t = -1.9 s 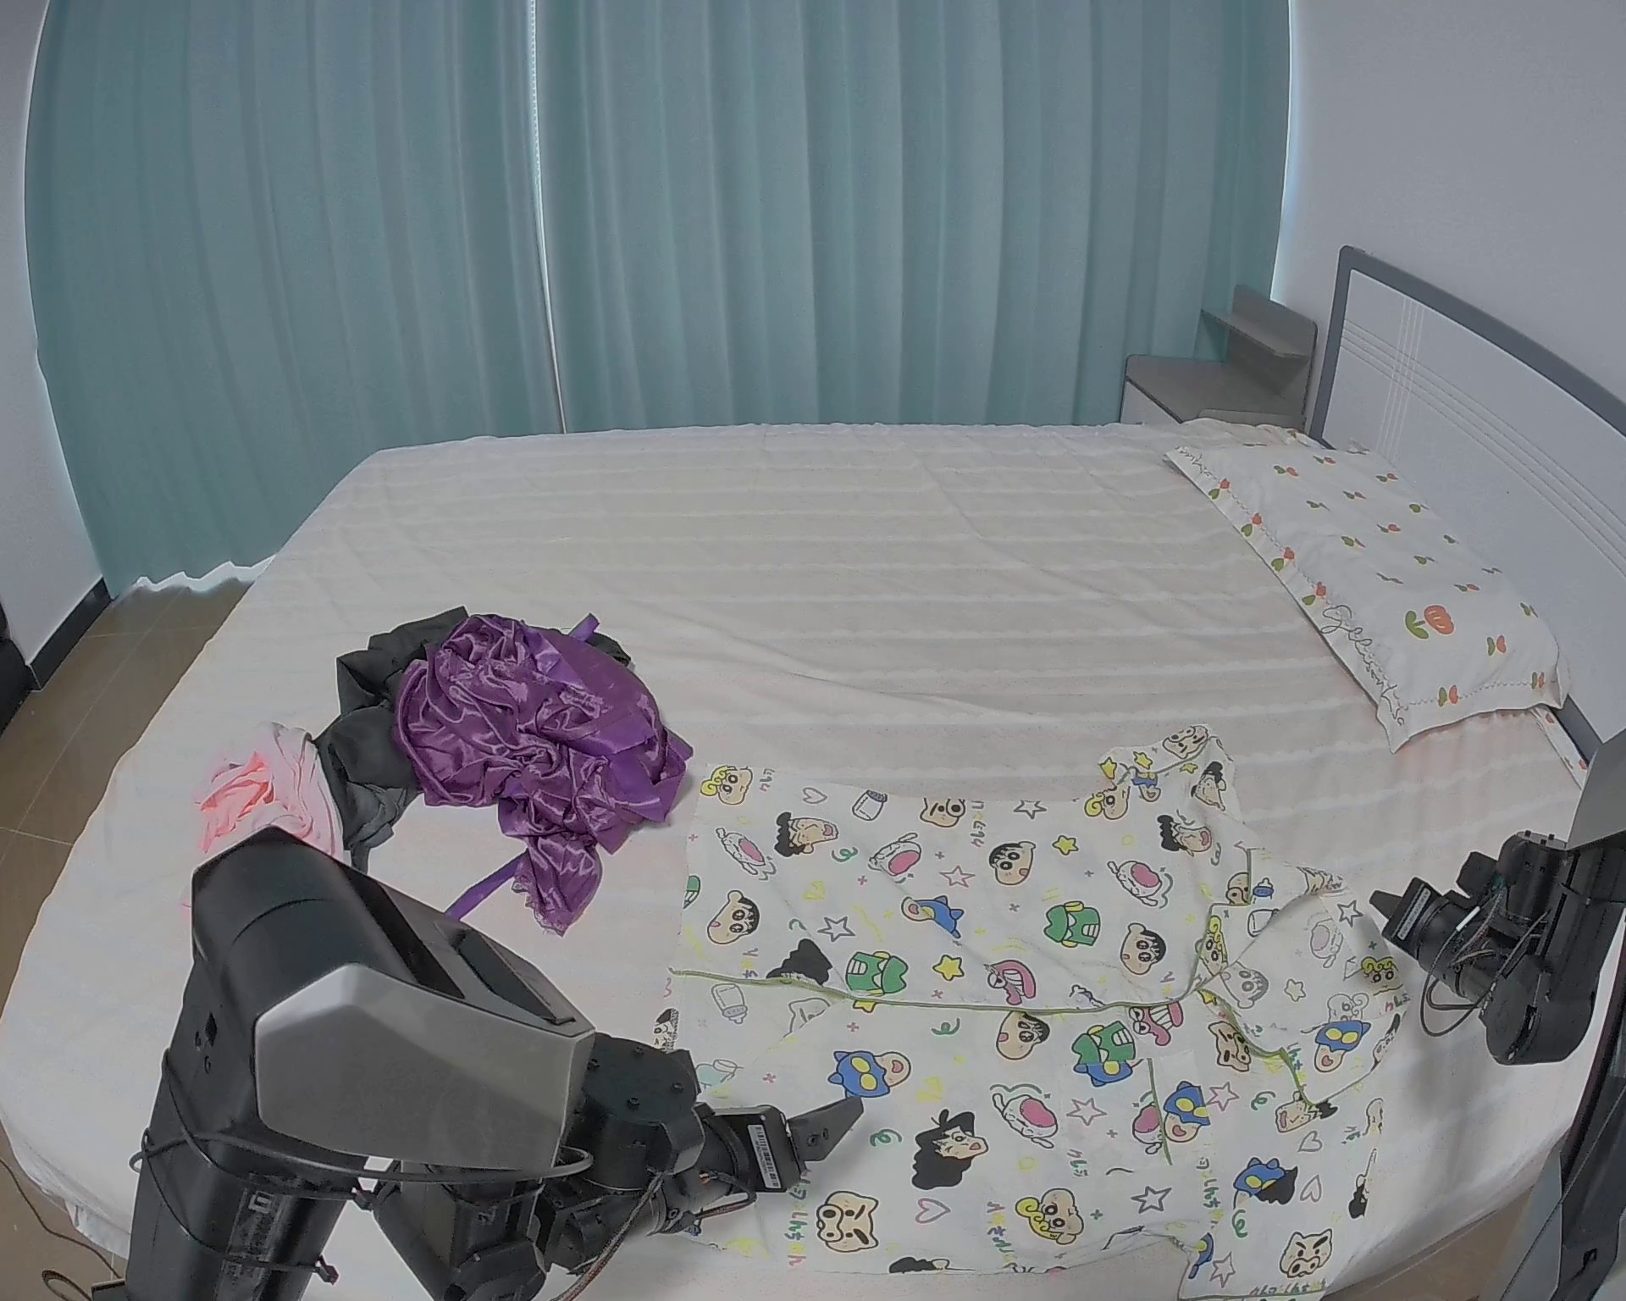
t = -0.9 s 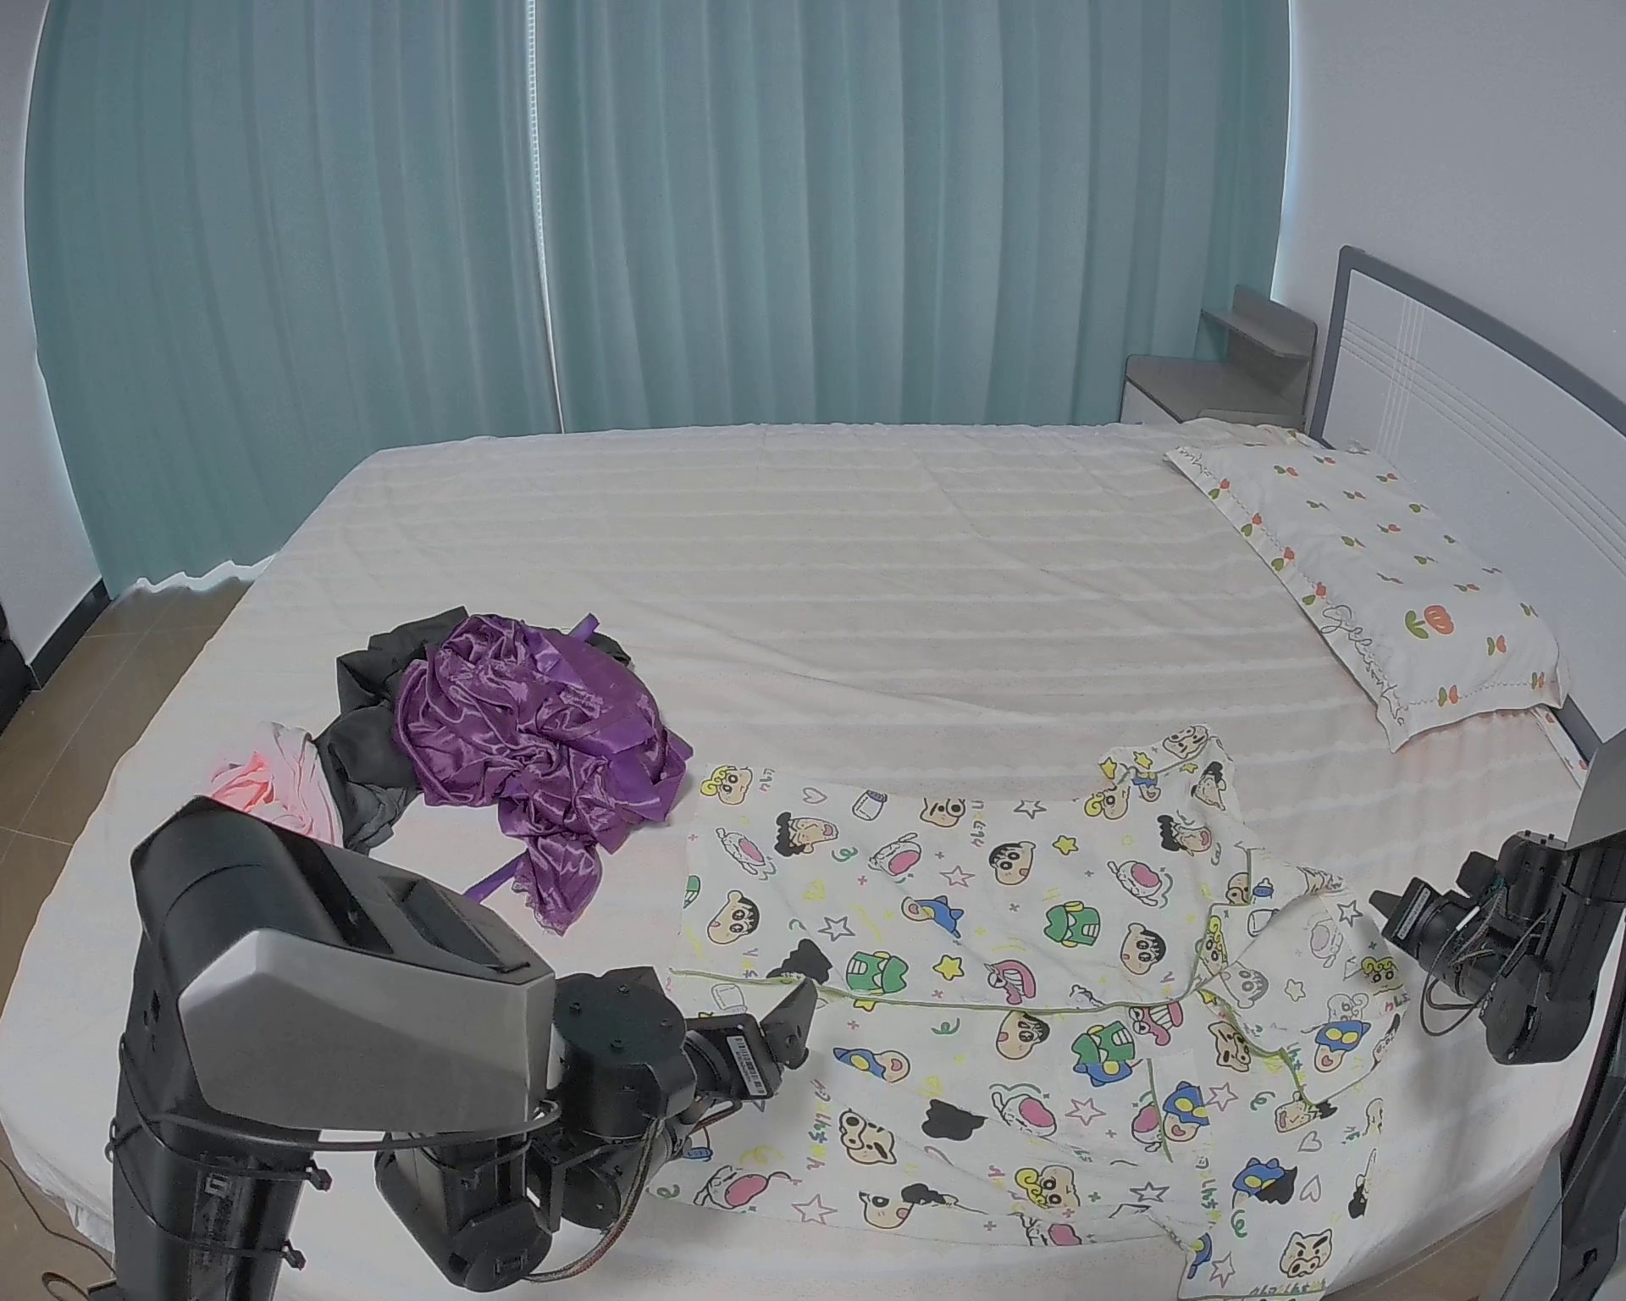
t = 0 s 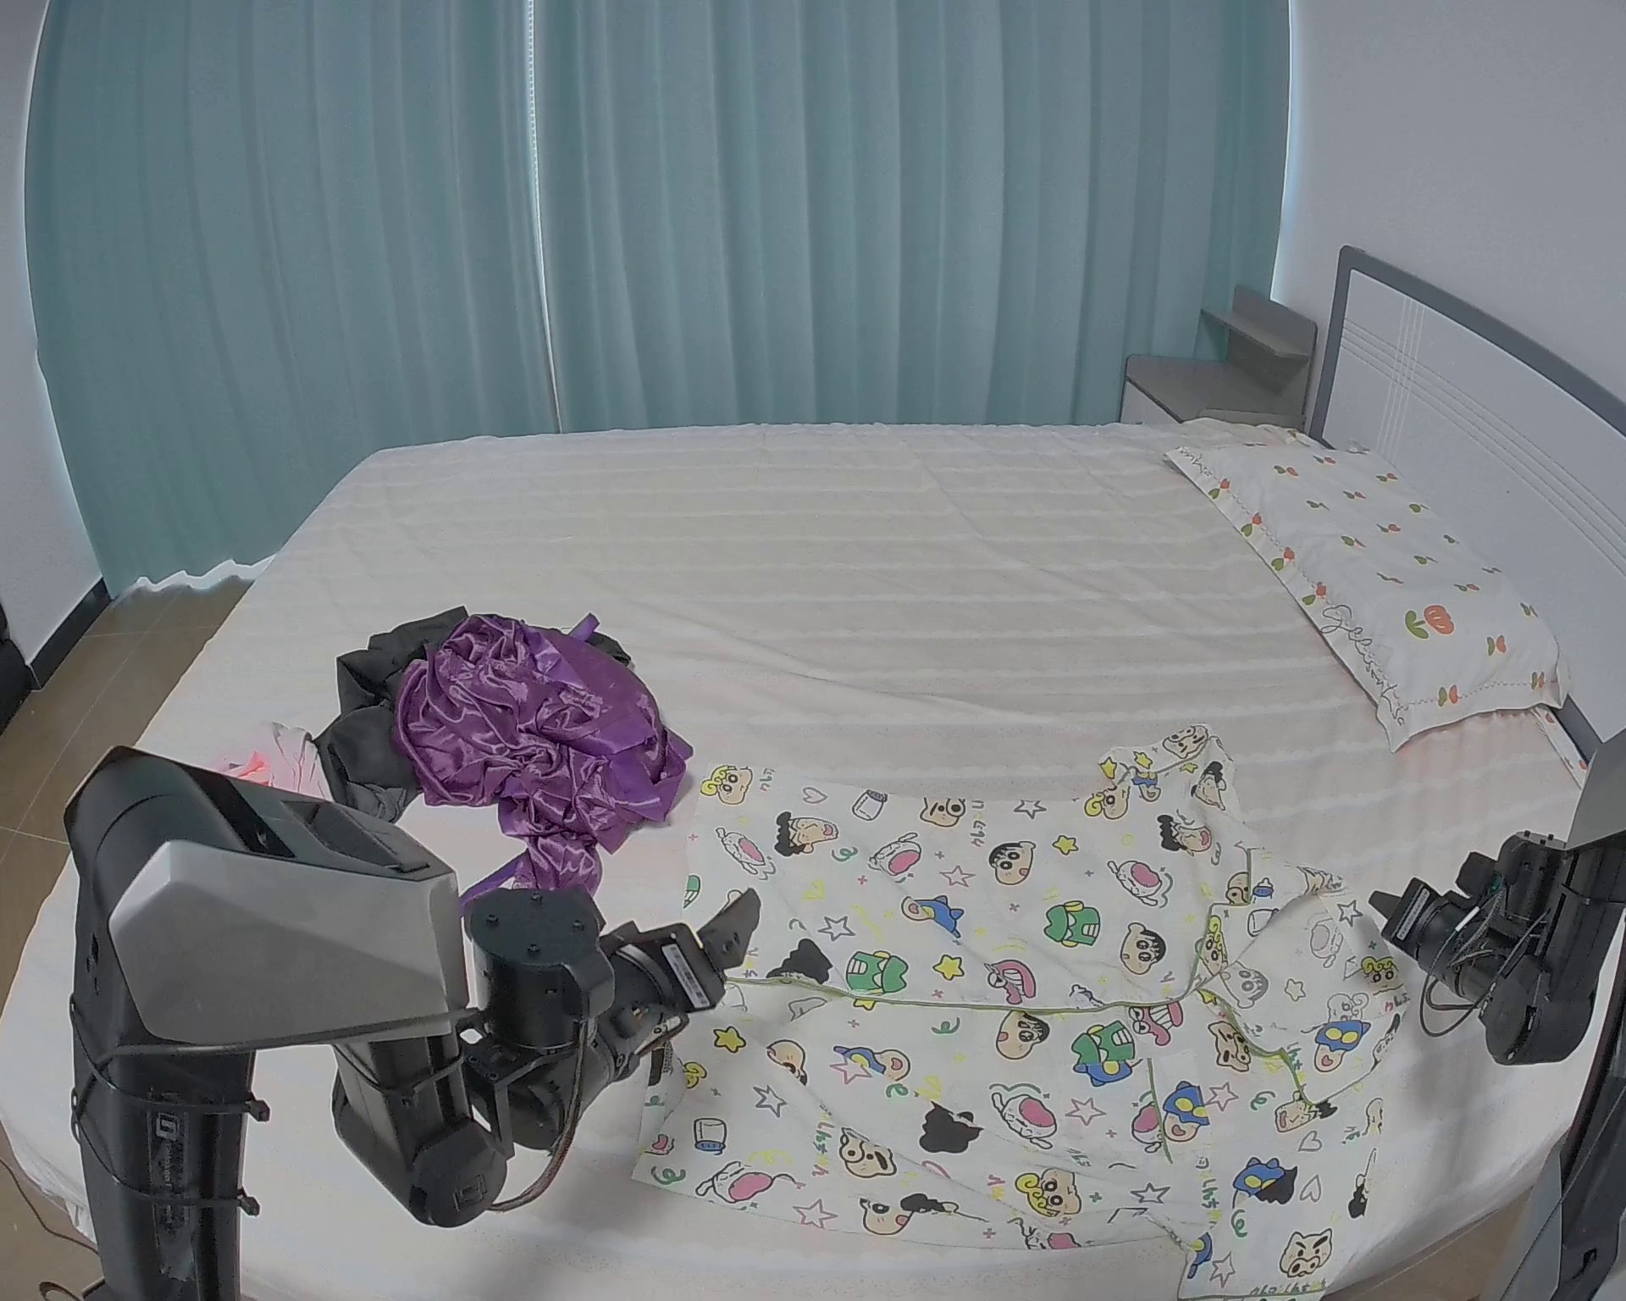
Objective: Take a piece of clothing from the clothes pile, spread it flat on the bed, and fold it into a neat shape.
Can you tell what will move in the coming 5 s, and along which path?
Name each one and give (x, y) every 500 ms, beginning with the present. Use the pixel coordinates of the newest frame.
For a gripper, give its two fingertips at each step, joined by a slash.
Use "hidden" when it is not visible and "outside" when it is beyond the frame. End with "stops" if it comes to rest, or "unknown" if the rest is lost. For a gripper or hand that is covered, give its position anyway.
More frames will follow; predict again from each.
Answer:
robot's left gripper: (640, 941)/(753, 913) (656, 1020)/(758, 997) (686, 1049)/(785, 1024) (713, 1030)/(814, 1004) (703, 1059)/(812, 1046) (701, 1065)/(813, 1069) (745, 1018)/(853, 1006) (719, 968)/(825, 950) (700, 1018)/(808, 1017) (738, 1047)/(842, 1069) (681, 1050)/(779, 1080)

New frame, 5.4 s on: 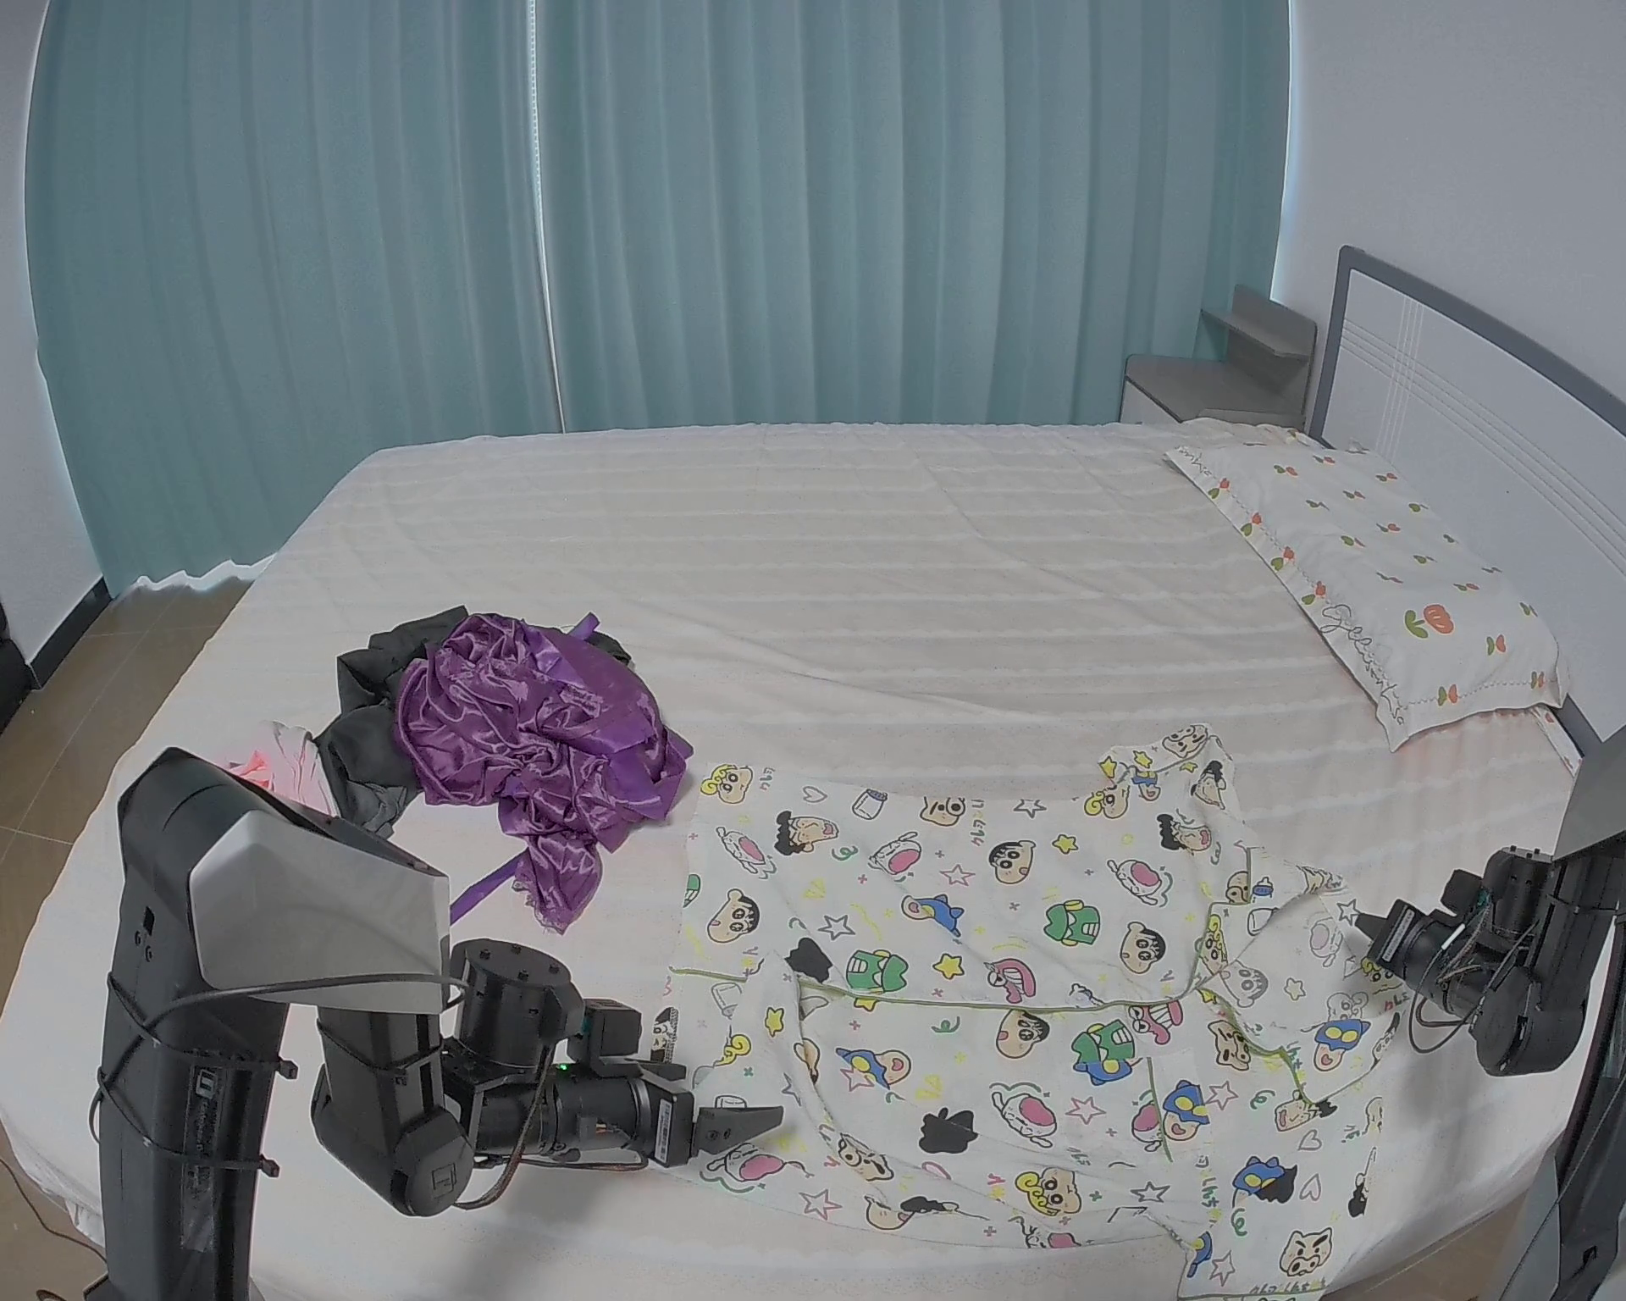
robot's left gripper: (682, 1074)/(774, 1115) (684, 1079)/(773, 1131) (720, 1115)/(724, 1117) (748, 1155)/(752, 1157) (799, 1211)/(803, 1214) (744, 1159)/(835, 1225) (698, 1109)/(806, 1145) (675, 1101)/(782, 1120) (717, 1049)/(821, 1056) (711, 932)/(813, 924) (659, 868)/(758, 852)

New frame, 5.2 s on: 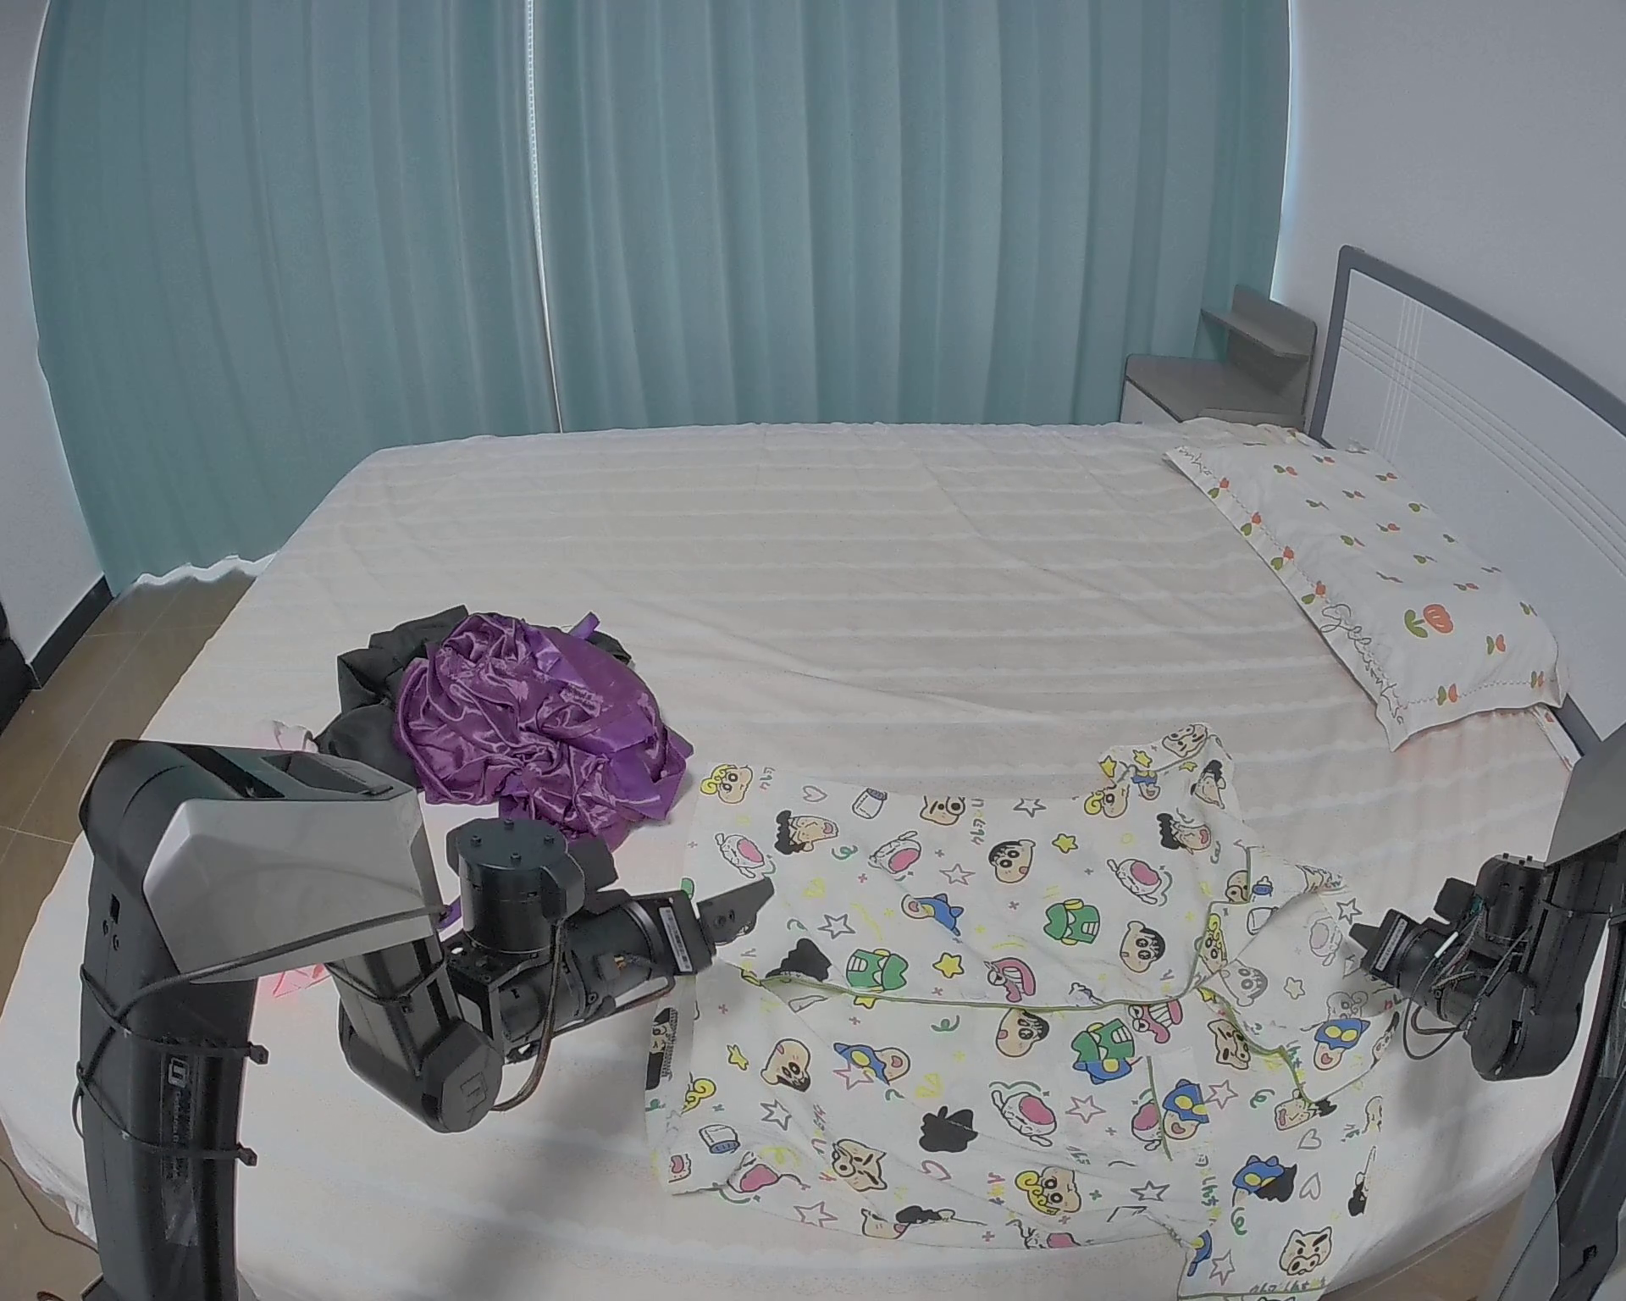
white cartoon-print pajama shirt: (1032, 1011) (1032, 1011) (1032, 1011) (1032, 1011) (1032, 1011) (1032, 1011) (1029, 1009) (1027, 1007) (1026, 1006) (1026, 1006) (1022, 964)
robot's left gripper: (675, 910)/(770, 899) (686, 999)/(779, 1010) (722, 995)/(816, 1014) (686, 841)/(767, 796) (658, 922)/(748, 920) (698, 975)/(786, 981) (705, 976)/(709, 976) (694, 954)/(698, 954) (640, 933)/(728, 935) (589, 965)/(688, 951) (623, 1027)/(725, 1022)

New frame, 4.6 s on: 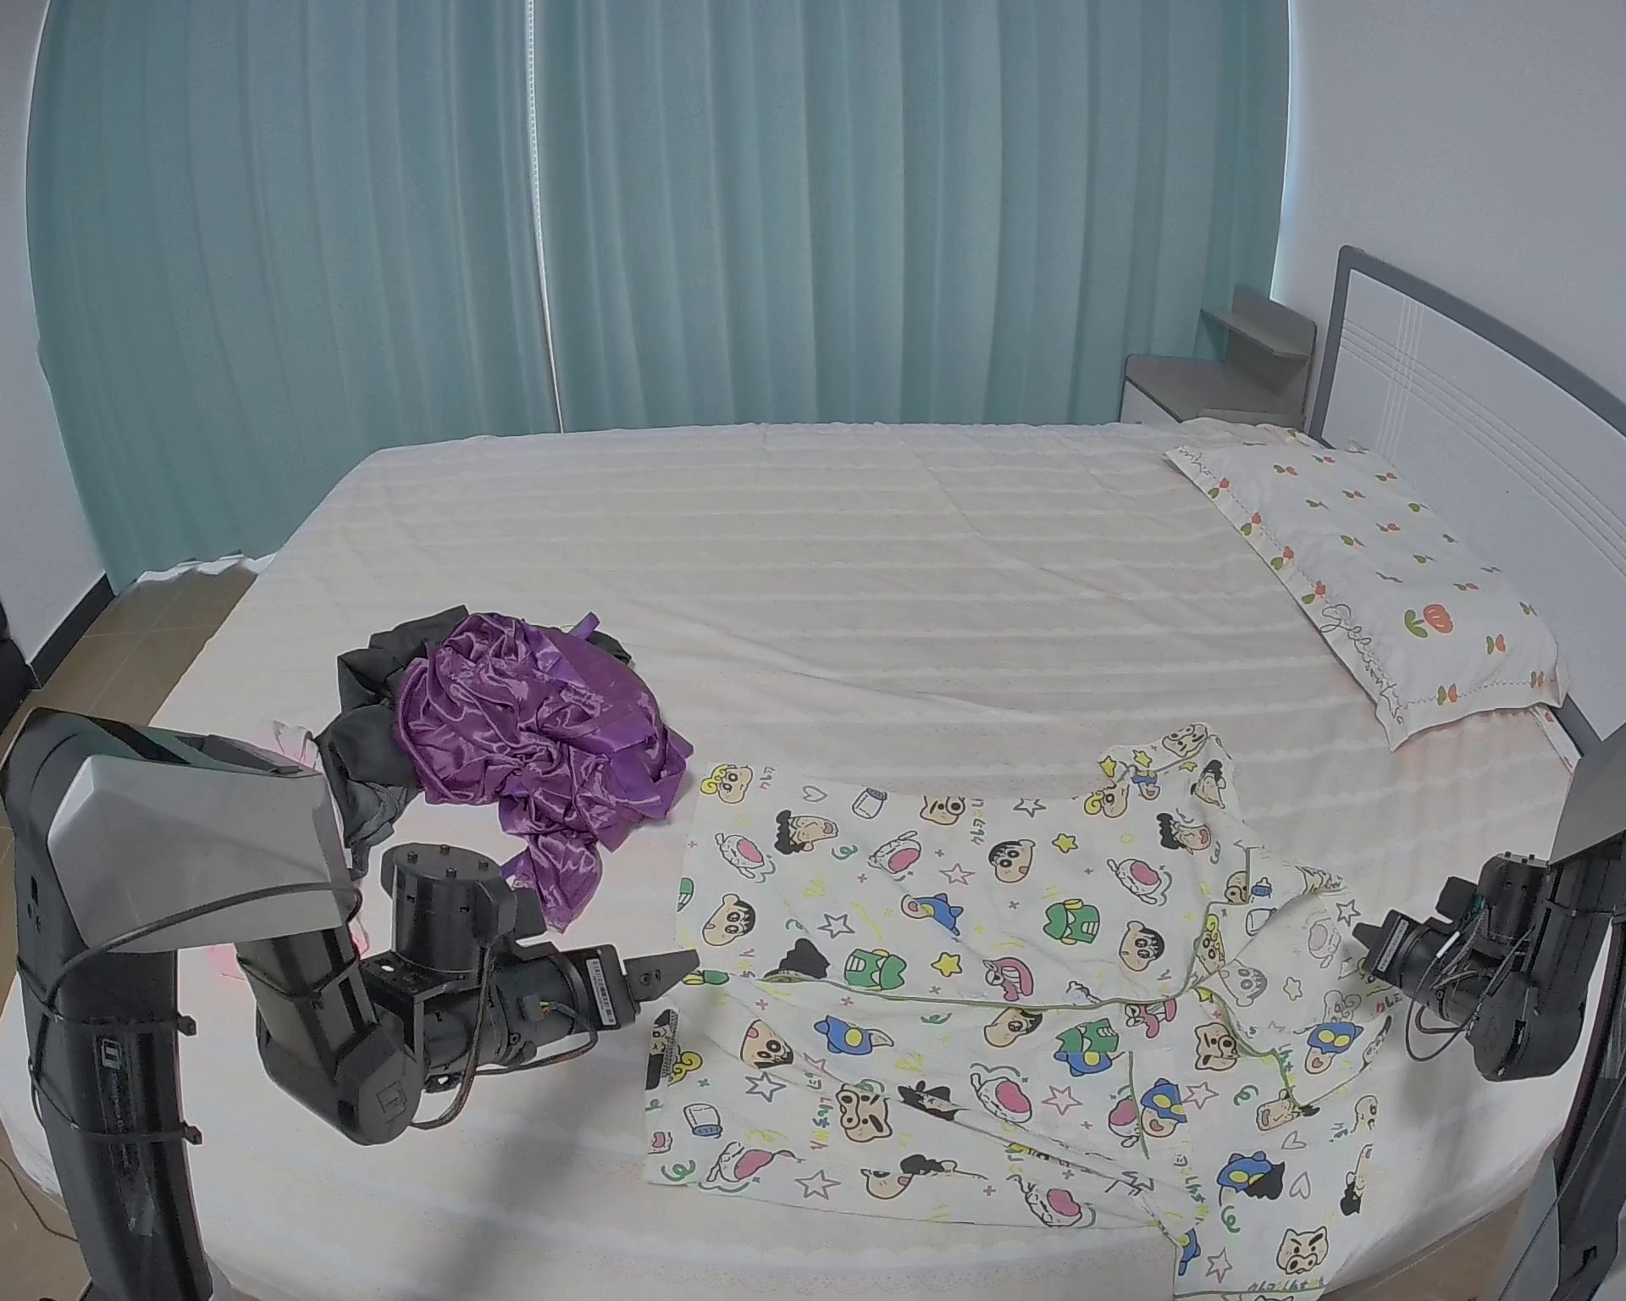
white cartoon-print pajama shirt: (1026, 1006) (1021, 953) (1016, 934) (1011, 915) (1011, 917) (1004, 925) stops
robot's left gripper: (587, 976)/(687, 962) (635, 1037)/(737, 1036) (662, 1004)/(762, 1013) (672, 1020)/(723, 1025) (670, 1047)/(674, 1048) (642, 1096)/(646, 1097) (601, 1129)/(650, 1147) (594, 1092)/(696, 1107) (640, 1065)/(733, 1076) (654, 1069)/(700, 1075) (648, 1090)/(652, 1091)

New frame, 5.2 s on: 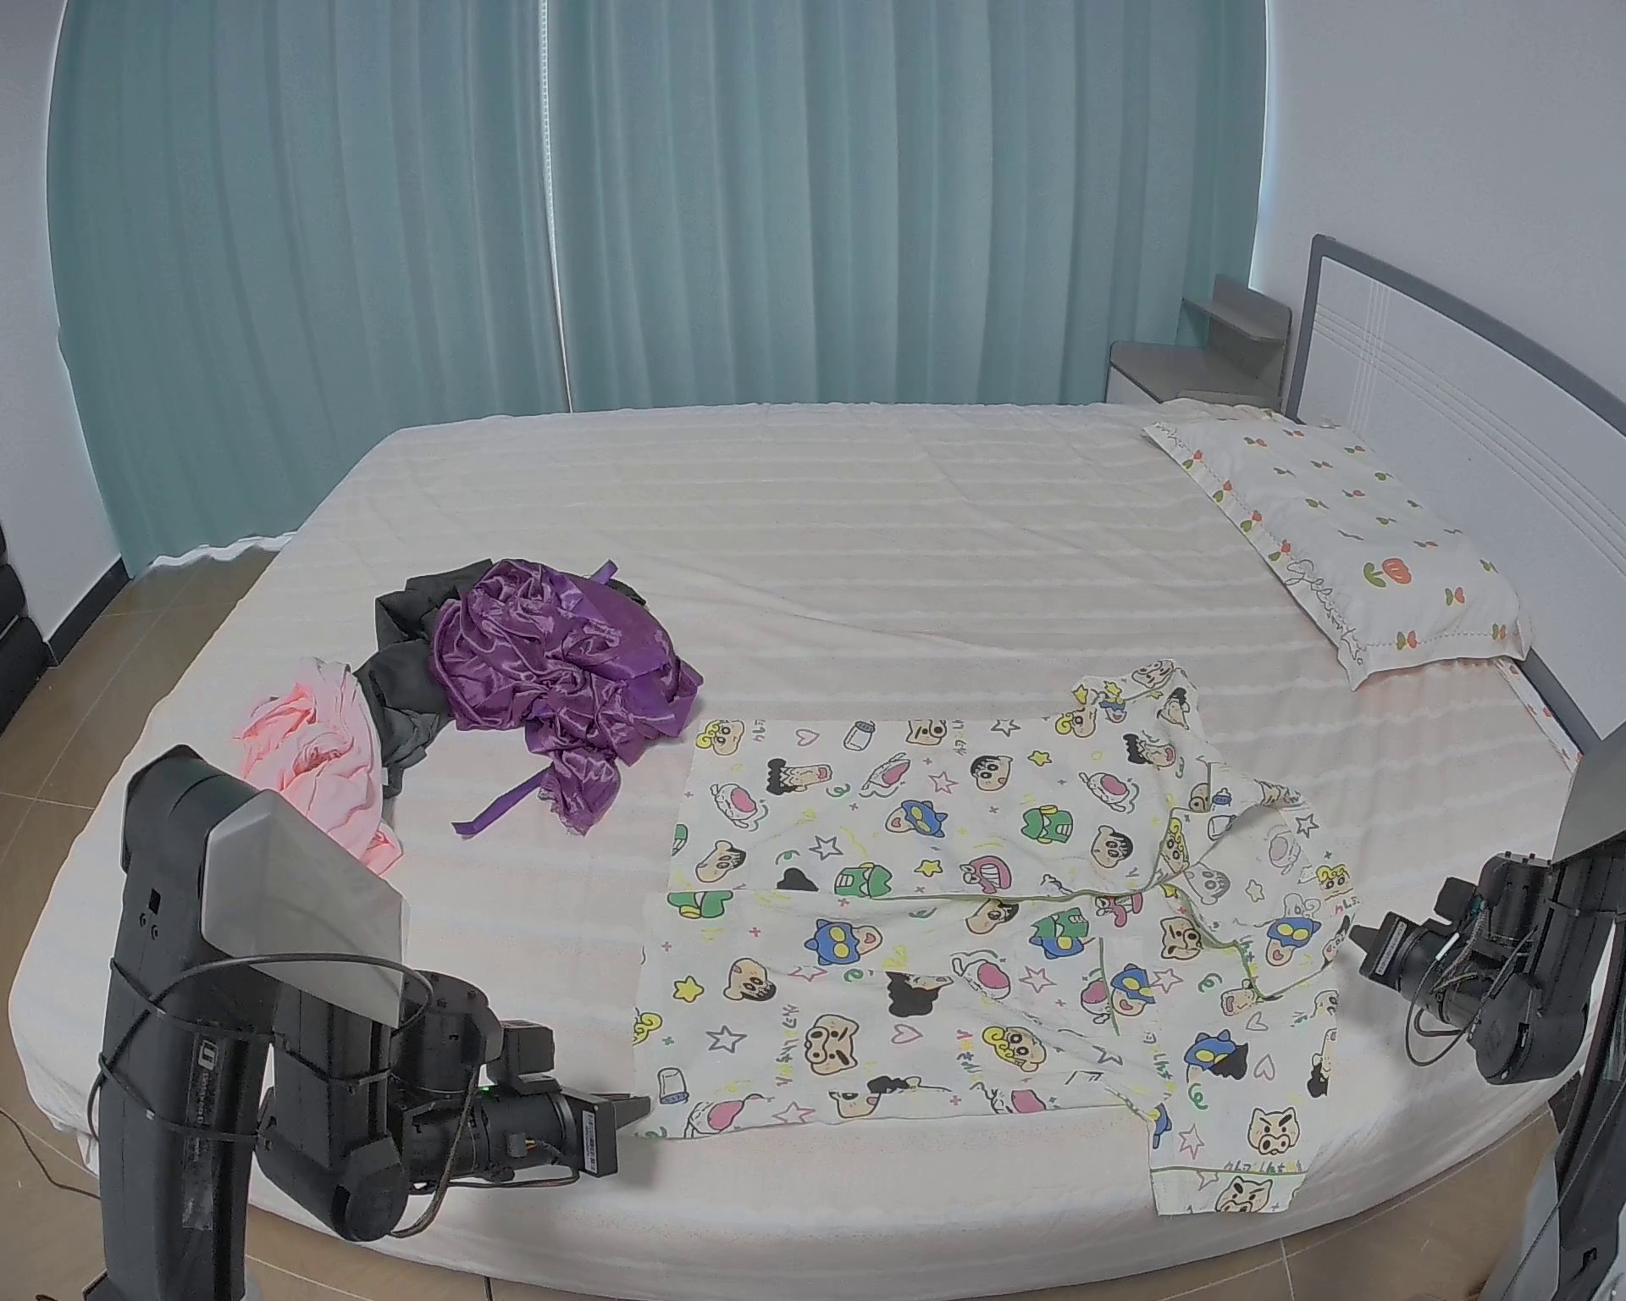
robot's left gripper: (638, 1105)/(641, 1106) (616, 1125)/(619, 1126) (614, 1119)/(617, 1120) (615, 1117)/(618, 1118) (620, 1106)/(623, 1107) (620, 1106)/(623, 1107) (619, 1106)/(623, 1107) (619, 1106)/(622, 1107) (619, 1106)/(622, 1107) (614, 1112)/(618, 1113) (602, 1138)/(606, 1139)
robot's right gripper: (1355, 931)/(1358, 932) (1355, 931)/(1358, 932) (1335, 955)/(1337, 956) (1311, 1076)/(1314, 1075) (1290, 1170)/(1293, 1169) (1281, 1191)/(1340, 1153) (1246, 1214)/(1313, 1157) (1236, 1218)/(1297, 1163) (1273, 1193)/(1277, 1191) (1306, 1215)/(1310, 1212) (1340, 1217)/(1343, 1213)

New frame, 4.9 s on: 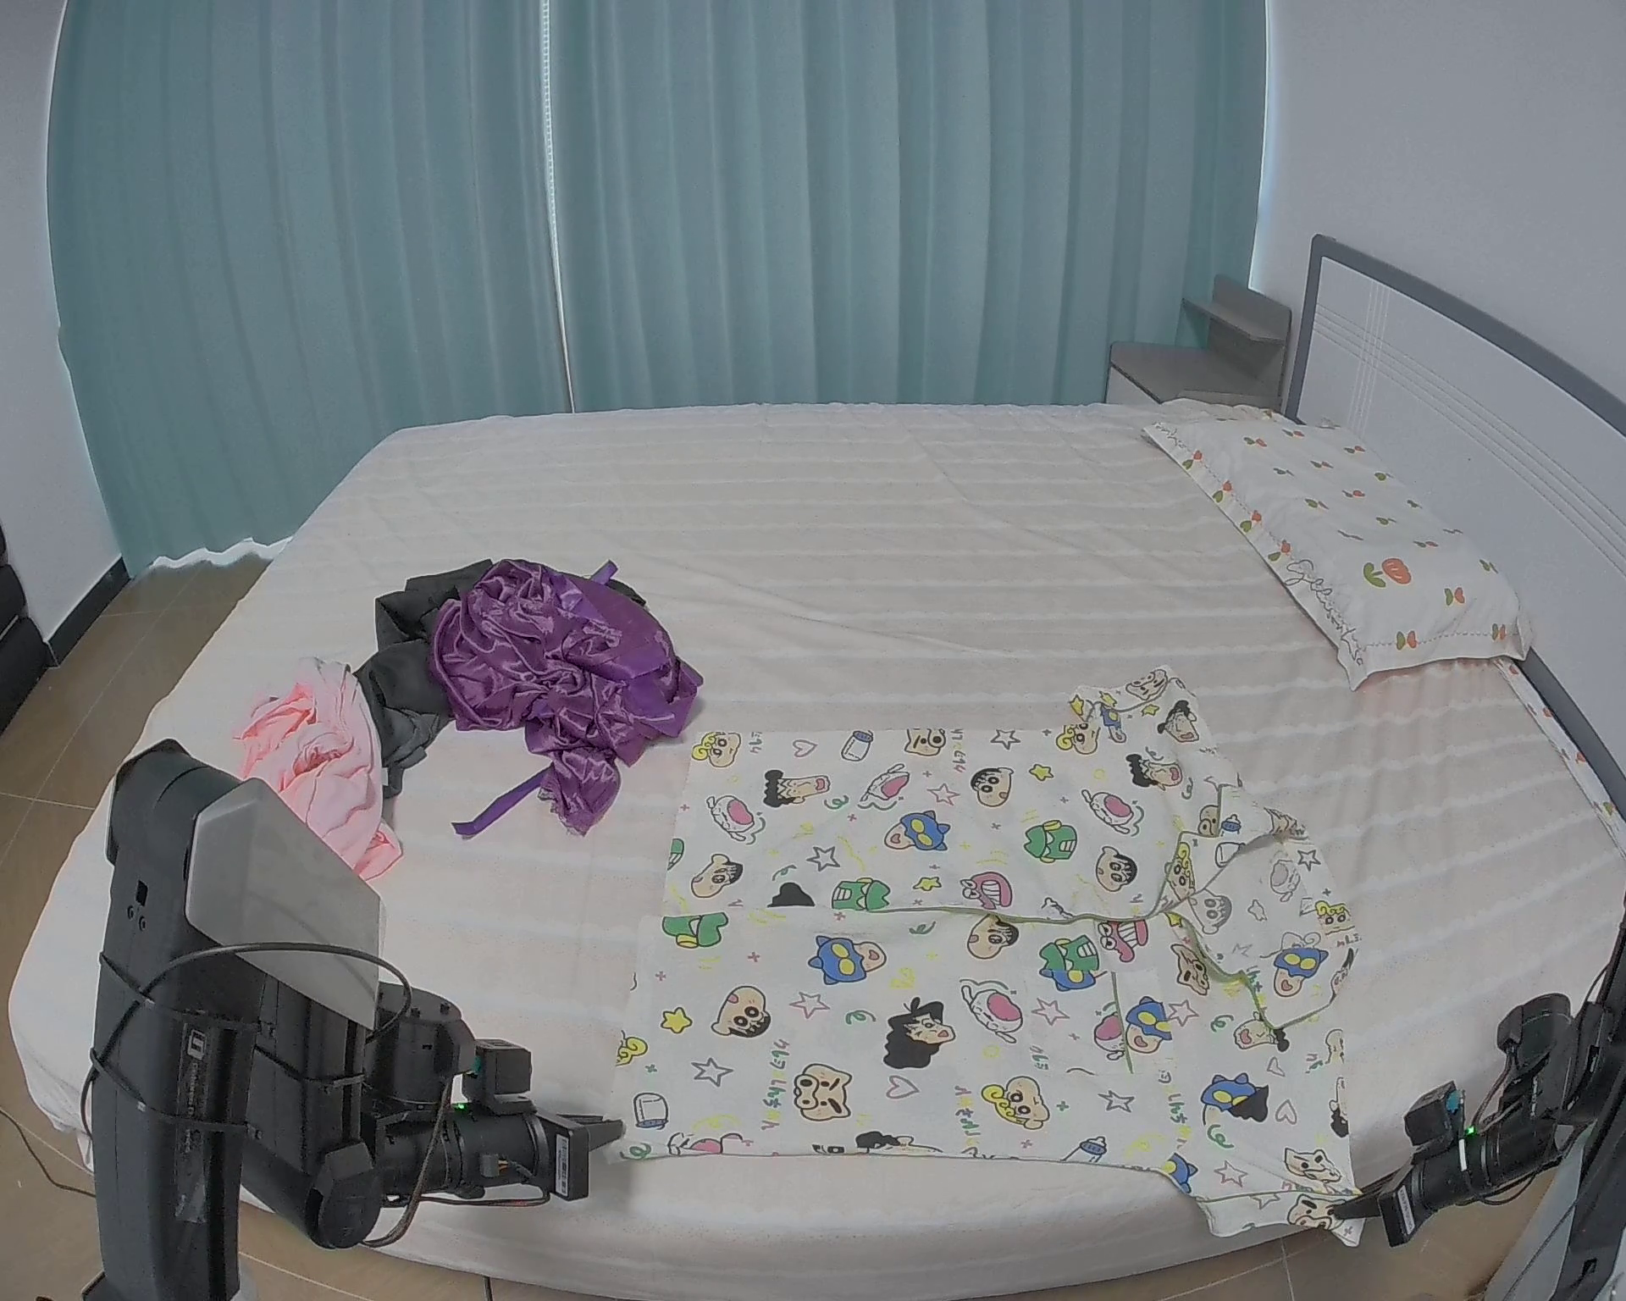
white cartoon-print pajama shirt: (999, 955) (993, 978) (989, 991) (991, 995) (993, 988) (1000, 968) (1004, 944) (1004, 925) (1003, 919) stops
robot's left gripper: (606, 1128)/(609, 1130) (592, 1165)/(595, 1166) (589, 1180)/(593, 1182) (591, 1183)/(595, 1185) (594, 1158)/(597, 1160) (603, 1082)/(607, 1084) (599, 1035)/(603, 1036) (628, 937)/(633, 937) (638, 913)/(642, 913) (651, 920)/(656, 920) (653, 913)/(657, 912)
robot's right gripper: (1338, 1216)/(1341, 1212) (1343, 1235)/(1345, 1232) (1343, 1251)/(1346, 1248) (1346, 1267)/(1349, 1263) (1347, 1250)/(1350, 1246) (1364, 1182)/(1367, 1178) (1385, 1075)/(1388, 1072) (1382, 996)/(1385, 994) (1365, 929)/(1367, 927) (1343, 888)/(1346, 888) (1325, 876)/(1328, 876)

